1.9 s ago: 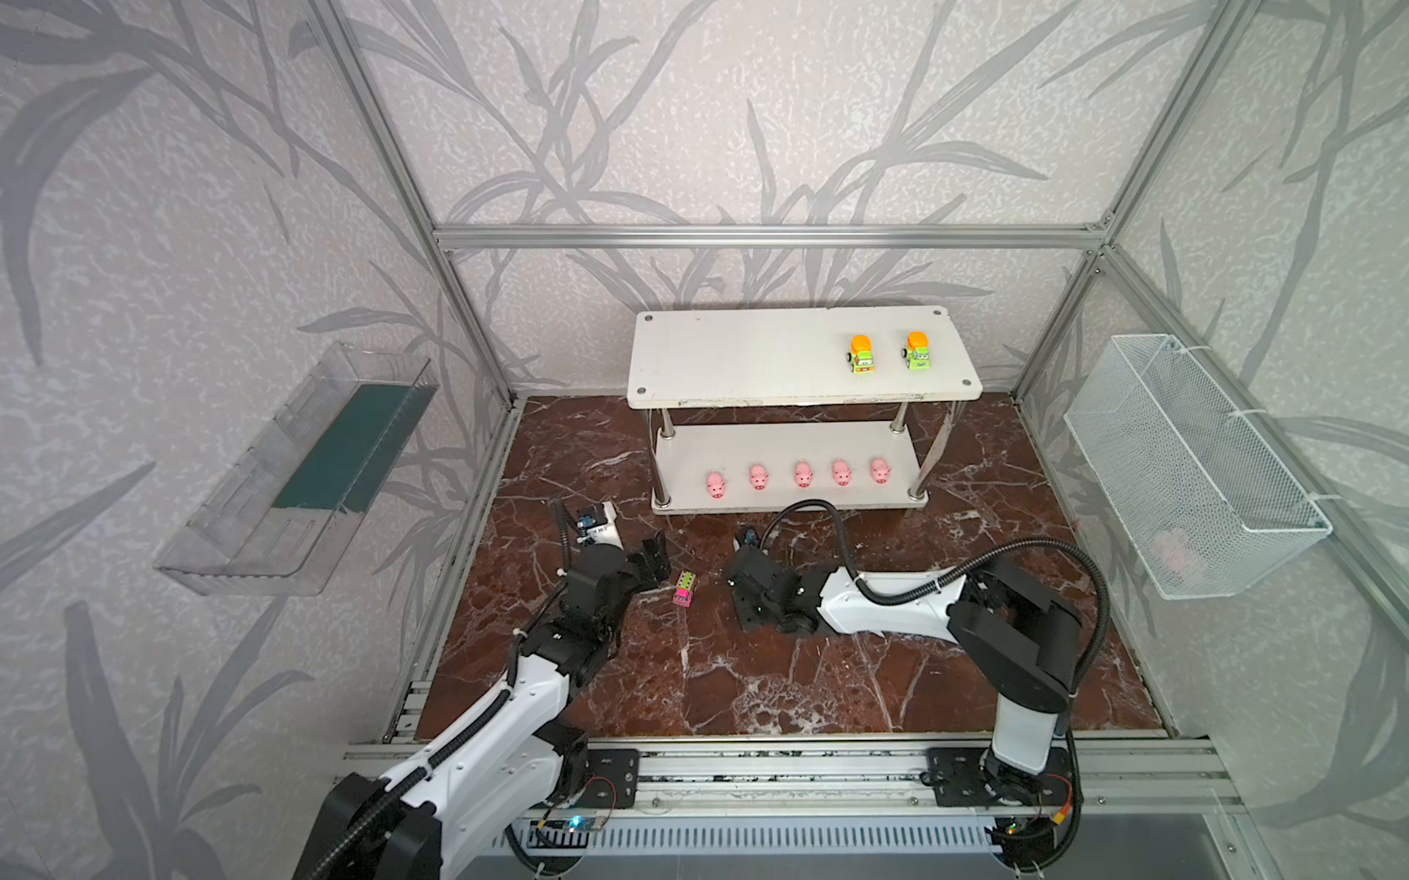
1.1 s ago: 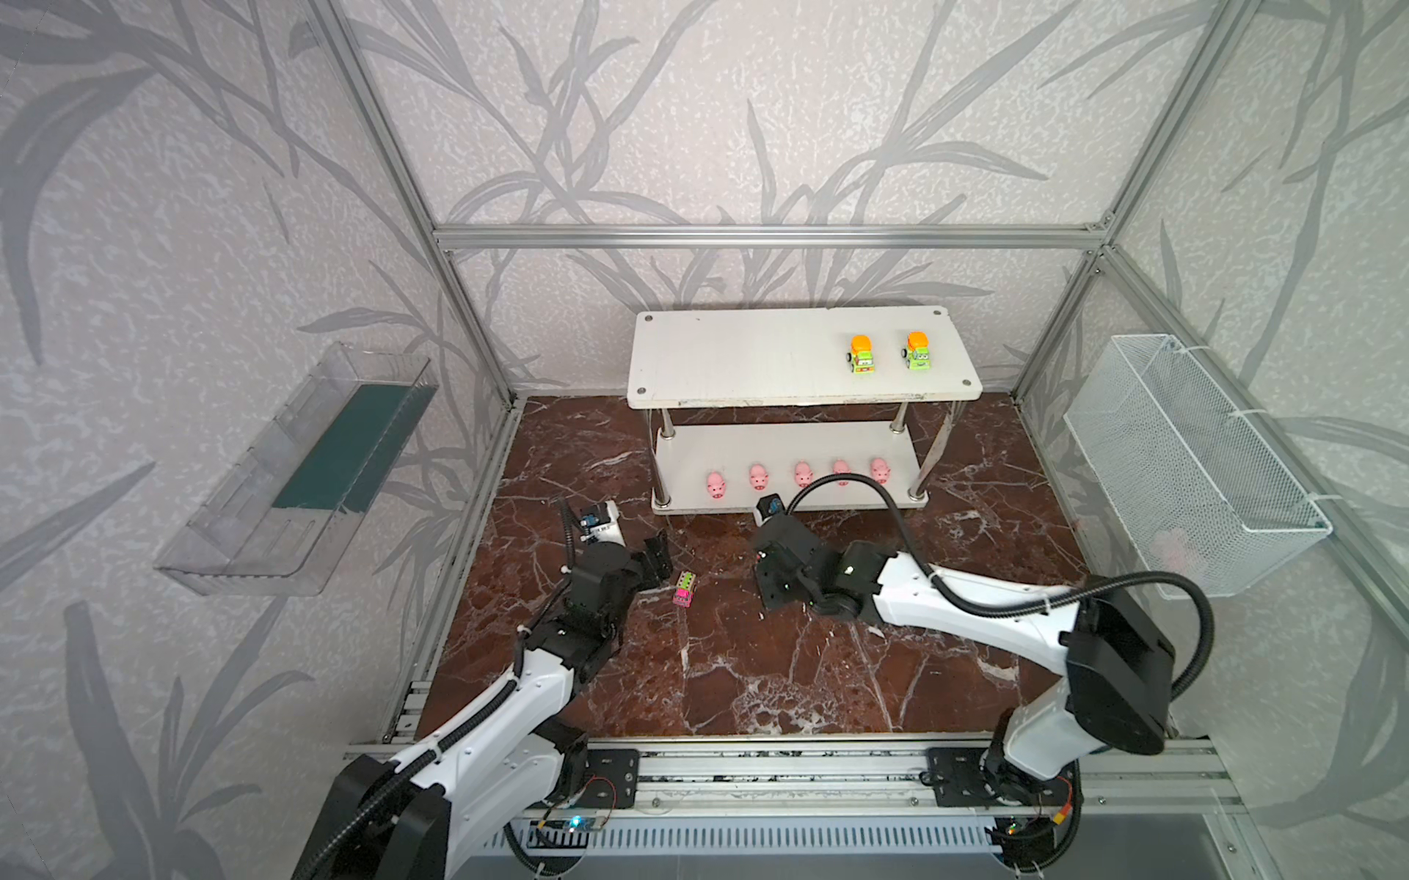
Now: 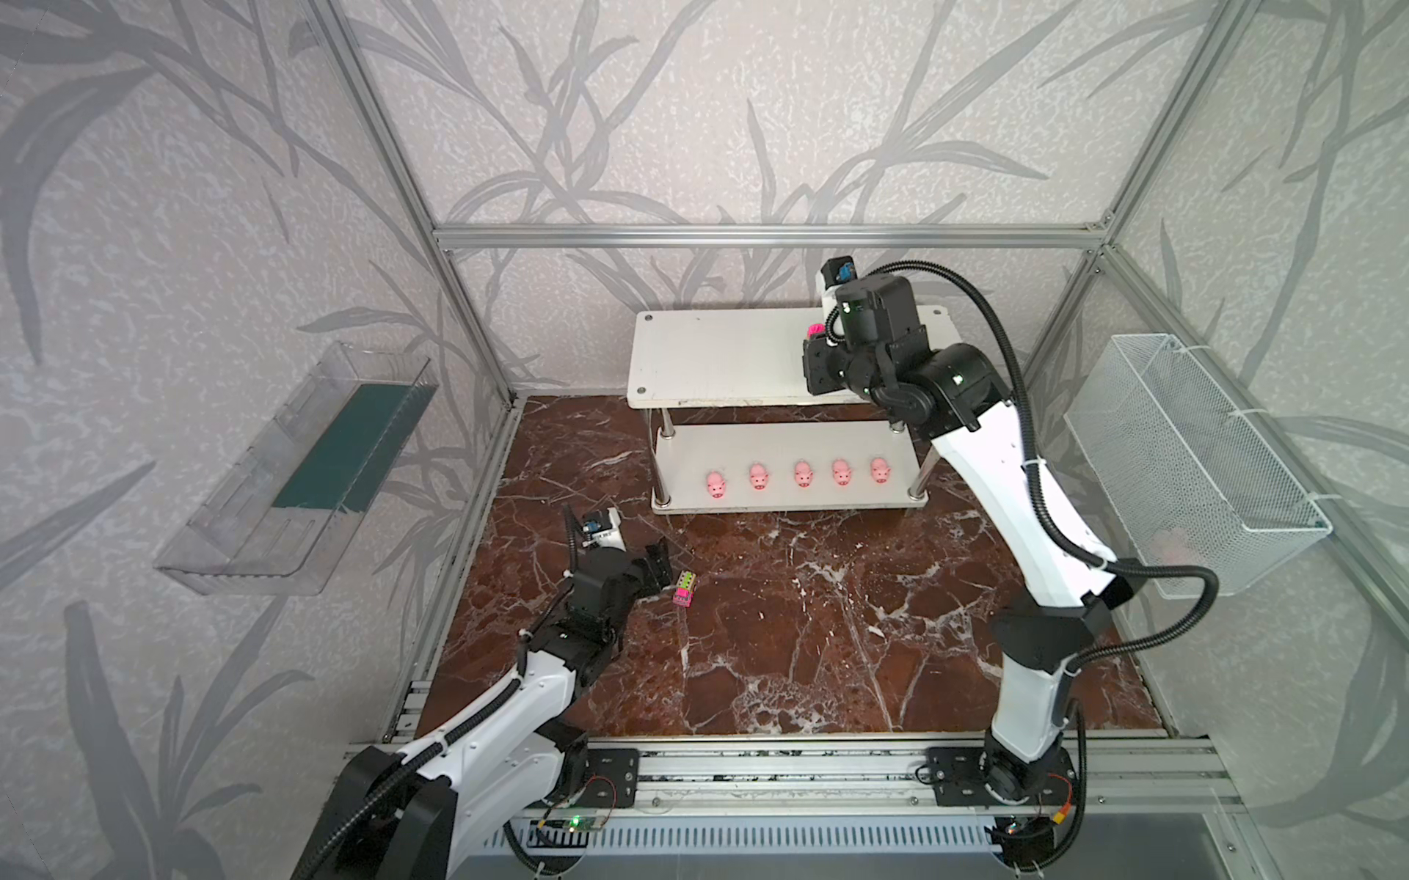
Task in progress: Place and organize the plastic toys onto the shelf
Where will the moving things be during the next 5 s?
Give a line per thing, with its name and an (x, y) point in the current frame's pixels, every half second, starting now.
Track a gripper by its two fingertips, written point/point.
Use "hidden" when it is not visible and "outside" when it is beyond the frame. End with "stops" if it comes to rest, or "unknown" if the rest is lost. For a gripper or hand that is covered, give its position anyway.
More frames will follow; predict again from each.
robot's left gripper: (626, 549)/(665, 539) (624, 550)/(663, 540) (623, 552)/(662, 543) (622, 555)/(661, 546) (622, 556)/(661, 546) (620, 556)/(660, 546) (618, 558)/(656, 549) (657, 578)/(695, 579) (664, 571)/(702, 573) stops
robot's right gripper: (808, 347)/(823, 344) (797, 353)/(810, 350) (799, 356)/(812, 354) (795, 355)/(811, 352) (790, 354)/(813, 351) (797, 320)/(833, 317) (851, 356)/(888, 343) (885, 540)/(913, 523) (876, 585)/(902, 577) (866, 581)/(891, 574) (861, 580)/(886, 574)

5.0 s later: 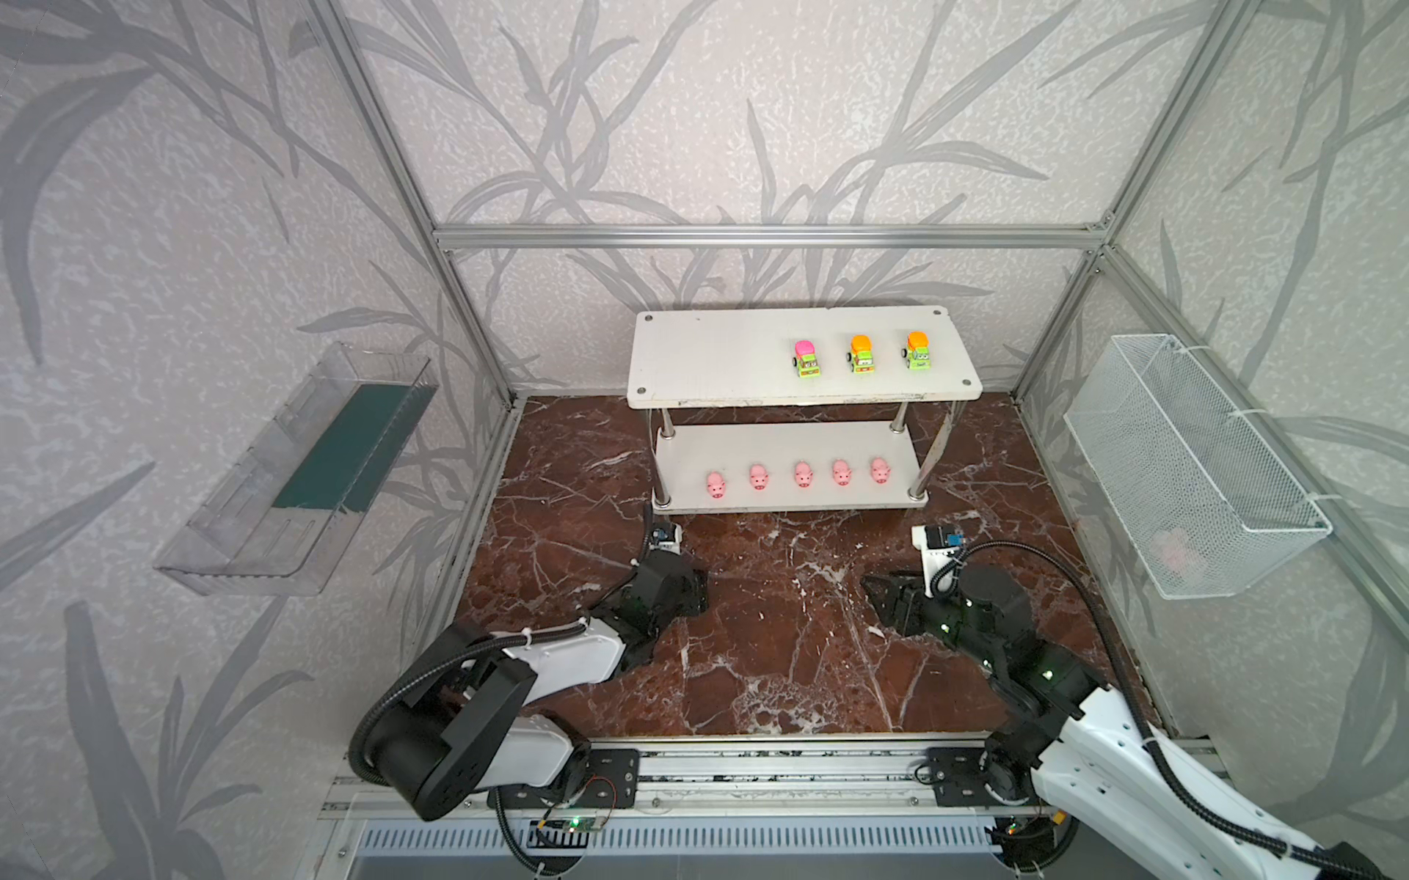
pink toy truck with green bed: hidden hidden hidden hidden (685, 521) hidden hidden hidden hidden hidden (731, 356)
robot's left gripper: (672, 571)/(707, 572) (673, 584)/(704, 586) (675, 588)/(699, 590) (681, 588)/(694, 588) (683, 545)/(697, 545) (681, 436)/(700, 436) (701, 375)/(720, 374) (724, 348)/(743, 348) (724, 356)/(742, 356) (714, 345)/(749, 343) (616, 350)/(663, 346)

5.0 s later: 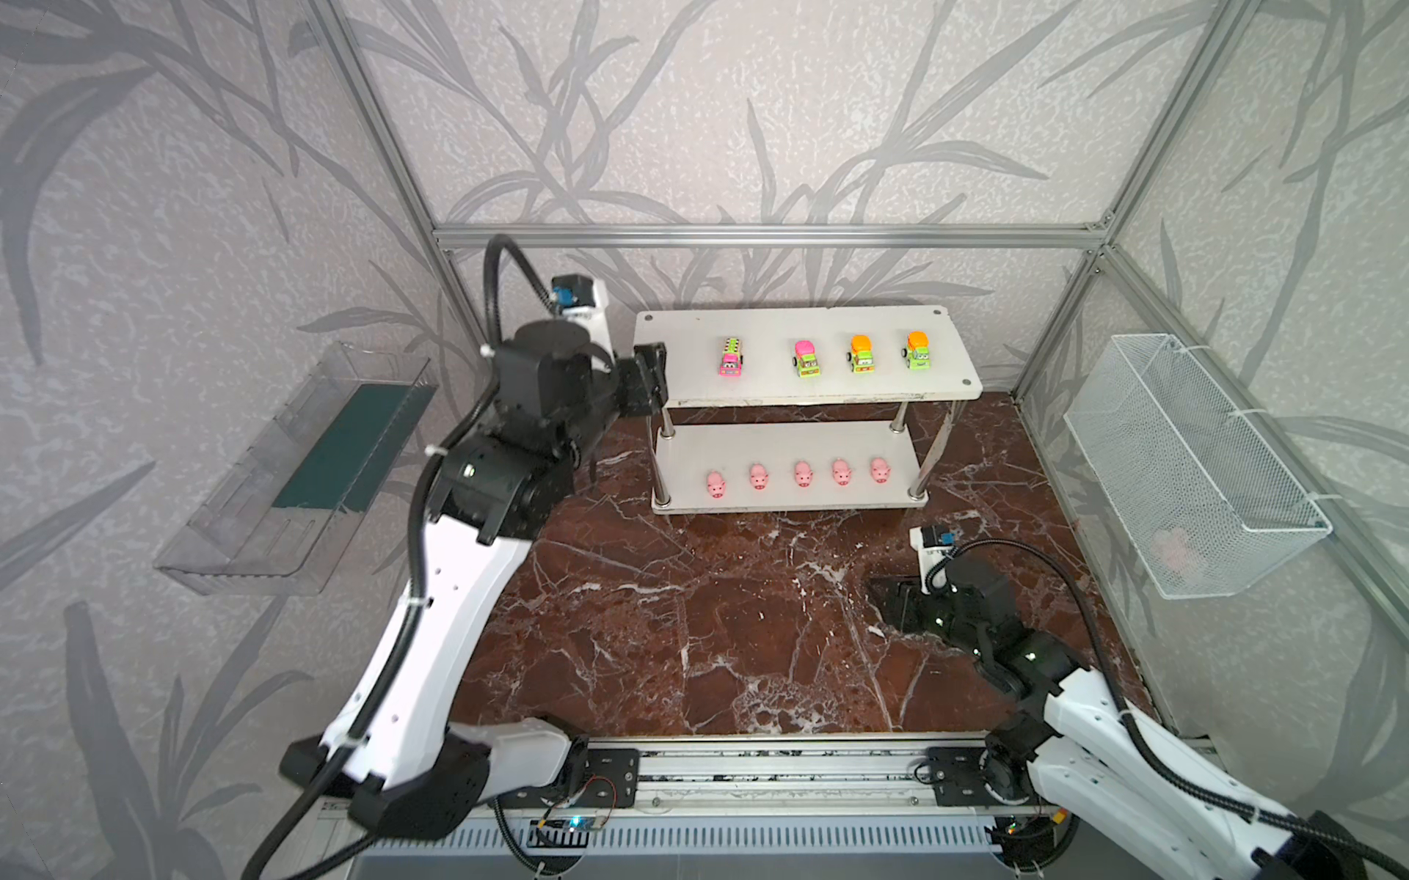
robot's left gripper: (616, 350)/(663, 346) (557, 519)/(602, 508) (538, 531)/(581, 518) (544, 526)/(585, 515) (541, 517)/(591, 504) (541, 516)/(592, 502) (540, 516)/(592, 501) stops
robot's right gripper: (868, 582)/(893, 581) (899, 541)/(927, 541) (905, 538)/(934, 538) (926, 537)/(967, 540) (943, 521)/(987, 526) (920, 513)/(967, 514) (912, 512)/(964, 510) stops

